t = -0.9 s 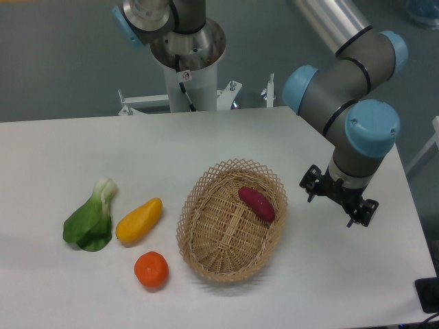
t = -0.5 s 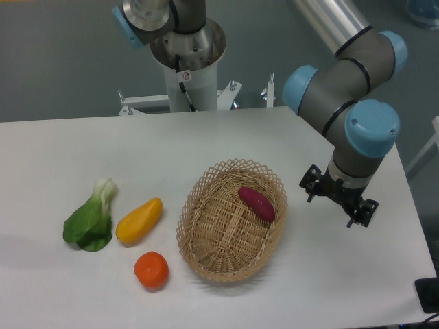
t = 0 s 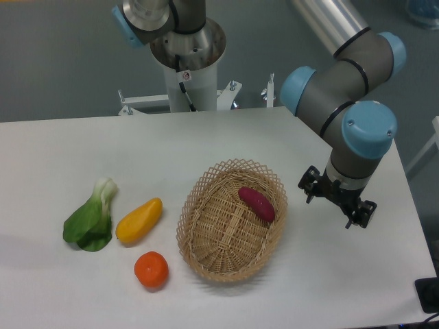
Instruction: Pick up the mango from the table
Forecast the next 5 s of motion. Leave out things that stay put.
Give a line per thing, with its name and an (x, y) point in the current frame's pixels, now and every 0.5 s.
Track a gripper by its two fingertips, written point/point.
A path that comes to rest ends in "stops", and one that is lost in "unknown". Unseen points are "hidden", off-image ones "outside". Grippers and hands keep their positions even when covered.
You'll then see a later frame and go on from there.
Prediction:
gripper: (347, 223)/(311, 200) (324, 228)/(289, 204) (260, 240)/(227, 215) (199, 230)/(172, 202) (174, 227)/(150, 200) (163, 226)/(141, 198) (160, 228)/(138, 202) (164, 226)/(142, 201) (165, 223)/(144, 198) (160, 220)/(150, 210) (156, 218)/(150, 211)

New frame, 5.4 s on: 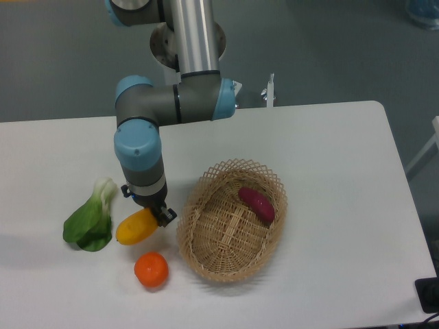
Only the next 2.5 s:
yellow mango: (140, 225) (160, 226) (204, 228) (256, 222) (286, 218) (298, 216)
gripper: (160, 220)/(153, 213) (180, 221)/(172, 215) (224, 219)/(214, 213) (282, 213)/(272, 207) (311, 213)/(302, 207) (320, 209)/(311, 202)

